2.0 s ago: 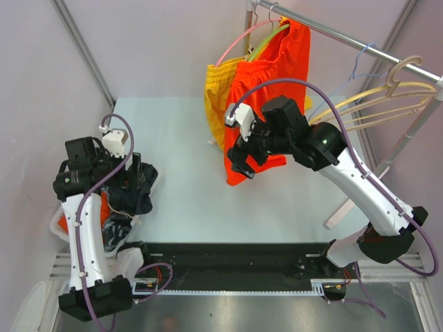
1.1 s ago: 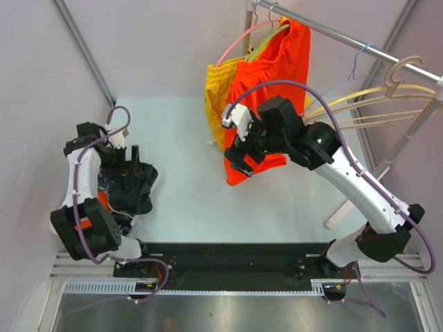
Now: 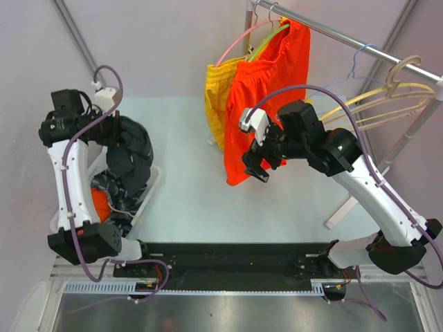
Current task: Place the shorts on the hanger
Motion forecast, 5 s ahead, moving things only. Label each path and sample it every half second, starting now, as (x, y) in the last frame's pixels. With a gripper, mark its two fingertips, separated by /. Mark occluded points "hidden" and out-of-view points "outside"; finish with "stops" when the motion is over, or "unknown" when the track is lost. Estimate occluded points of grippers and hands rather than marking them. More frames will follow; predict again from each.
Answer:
dark navy shorts: (129, 154) (191, 174) (214, 223) (215, 224) (215, 224) (215, 225) (214, 217) (213, 197) (213, 206) (213, 214) (214, 213)
robot's left gripper: (127, 139)/(128, 139) (188, 152)/(190, 155) (201, 165)/(212, 184) (178, 175)/(189, 197) (152, 159)/(169, 173) (150, 160)/(167, 171) (143, 158)/(160, 167) (163, 151)/(175, 174) (180, 153)/(186, 177) (200, 175)/(200, 190) (202, 184)/(202, 184)
robot's right gripper: (245, 170)/(257, 145) (251, 170)/(262, 145) (261, 179)/(272, 154) (254, 205)/(258, 178) (203, 212)/(204, 186) (191, 226)/(189, 203) (194, 203)/(194, 203) (196, 147)/(196, 147) (198, 164)/(198, 164) (197, 186)/(197, 185) (203, 196)/(199, 180)

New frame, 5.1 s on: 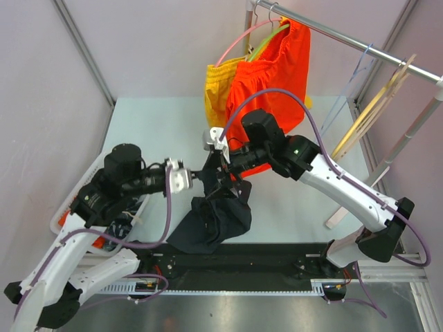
dark navy shorts: (215, 213) (206, 196) (199, 197) (197, 197) (202, 191) (214, 165) (217, 152) (225, 192) (227, 210) (223, 212) (223, 212)
light blue wire hanger: (349, 91) (346, 95) (345, 98) (345, 99) (346, 98) (348, 97) (349, 97) (346, 98) stops
robot's left gripper: (200, 174)/(200, 174) (162, 139)/(162, 139) (154, 146)/(154, 146) (154, 146)/(154, 146) (157, 143)/(157, 143) (166, 117)/(166, 117) (161, 117)/(161, 117) (177, 169)/(177, 169) (171, 202)/(175, 209) (168, 175)/(179, 194) (182, 142)/(194, 162)
robot's right gripper: (206, 197)/(203, 173) (218, 189)/(224, 168) (197, 206)/(210, 189) (182, 199)/(200, 188) (213, 180)/(213, 180) (247, 130)/(247, 130) (262, 134)/(262, 134) (258, 169)/(258, 169) (237, 202)/(236, 200) (238, 197)/(235, 169) (287, 99)/(314, 67)

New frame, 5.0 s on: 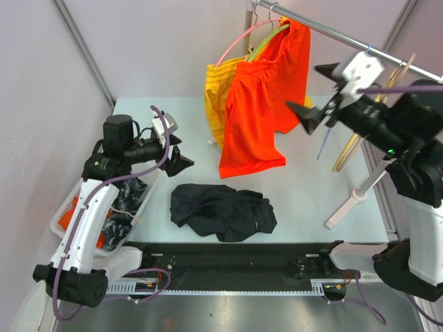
light blue wire hanger: (343, 100) (343, 100) (342, 101) (341, 102) (339, 102) (337, 97) (334, 87) (309, 131) (273, 180) (259, 192) (253, 187)
robot's left gripper: (182, 142)/(194, 162) (187, 133)/(199, 150) (187, 131)/(200, 146) (186, 130)/(200, 145) (187, 130)/(201, 143) (187, 128)/(201, 141) (187, 128)/(202, 141) (185, 137)/(200, 152) (176, 185)/(184, 202) (175, 203)/(180, 225) (180, 207)/(180, 209)
robot's right gripper: (287, 99)/(314, 67) (368, 96)/(391, 98) (357, 80)/(373, 84) (329, 83)/(349, 85) (336, 92)/(356, 95) (342, 93)/(342, 93) (337, 80)/(337, 80) (315, 131)/(315, 131) (278, 185)/(278, 185) (265, 191)/(265, 191) (266, 186)/(266, 186)

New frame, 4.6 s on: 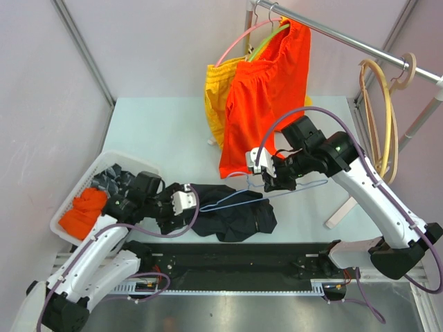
light blue wire hanger: (258, 192) (252, 185) (246, 180) (244, 175) (251, 173) (246, 175) (232, 177) (225, 173) (223, 170) (216, 168) (223, 201)
robot's left gripper: (178, 204)/(182, 226) (179, 205)/(179, 205) (180, 192)/(180, 192) (183, 189)/(183, 189) (182, 185)/(182, 185) (184, 178)/(184, 178) (187, 175)/(187, 175) (159, 158)/(171, 173) (169, 164)/(173, 184) (185, 177)/(185, 177) (183, 193)/(183, 194)
robot's right gripper: (265, 190)/(265, 190) (265, 183)/(265, 183) (255, 174)/(255, 174) (250, 177)/(250, 177) (268, 167)/(268, 167) (254, 176)/(254, 176) (239, 177)/(239, 177) (228, 169)/(228, 169) (228, 169)/(228, 169) (228, 172)/(228, 164) (255, 168)/(266, 144)

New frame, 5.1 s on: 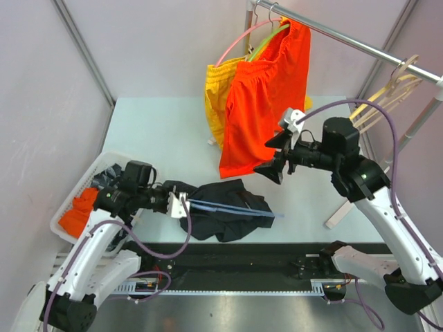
dark navy shorts: (220, 210) (219, 211) (219, 211) (219, 212) (221, 212) (221, 211) (218, 209) (215, 207) (213, 207) stops
light blue wire hanger: (225, 209) (218, 247) (216, 260) (216, 260) (225, 238) (224, 196) (208, 179) (200, 176) (196, 180) (196, 182) (206, 184)
robot's left gripper: (183, 199)/(183, 199) (184, 218)/(184, 218) (184, 220)/(184, 220) (183, 220)/(183, 220) (184, 216)/(184, 216) (182, 201)/(182, 201) (168, 191)/(168, 192) (162, 192)/(162, 192) (157, 184)/(157, 185) (155, 192)/(155, 192) (164, 191)/(164, 191)
robot's right gripper: (253, 168)/(263, 145) (231, 179)/(238, 169) (231, 182)/(238, 173) (235, 190)/(238, 184) (247, 189)/(247, 189) (266, 183)/(266, 183) (265, 182)/(265, 182) (263, 179)/(263, 179) (262, 177)/(262, 177) (261, 177)/(261, 177) (258, 180)/(258, 180)

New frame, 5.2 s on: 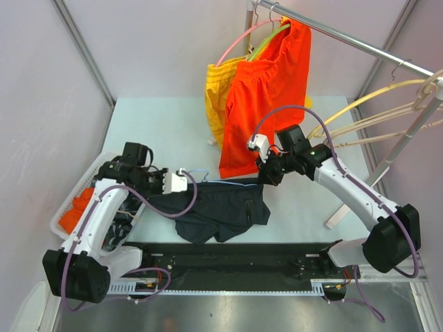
dark navy shorts: (212, 208) (212, 209) (212, 210) (222, 210) (225, 208) (222, 201) (219, 197) (224, 195) (235, 190) (268, 207) (287, 196)
light blue wire hanger: (211, 185) (214, 185) (216, 190) (224, 189) (225, 180) (223, 169) (219, 166) (228, 163) (245, 157) (280, 174) (315, 147)
robot's left gripper: (166, 190)/(166, 190) (167, 190)/(167, 190) (168, 191)/(168, 191) (180, 186)/(180, 186) (185, 164)/(187, 183) (185, 166)/(189, 187) (229, 187)/(231, 206) (252, 202)/(252, 202) (255, 184)/(256, 207) (229, 181)/(232, 204) (225, 170)/(231, 191)
robot's right gripper: (258, 181)/(258, 181) (255, 185)/(257, 179) (243, 196)/(246, 177) (226, 197)/(226, 189) (230, 181)/(230, 181) (232, 172)/(232, 172) (225, 170)/(225, 170) (226, 169)/(226, 169) (250, 165)/(250, 165) (287, 180)/(287, 180) (318, 154)/(318, 154)

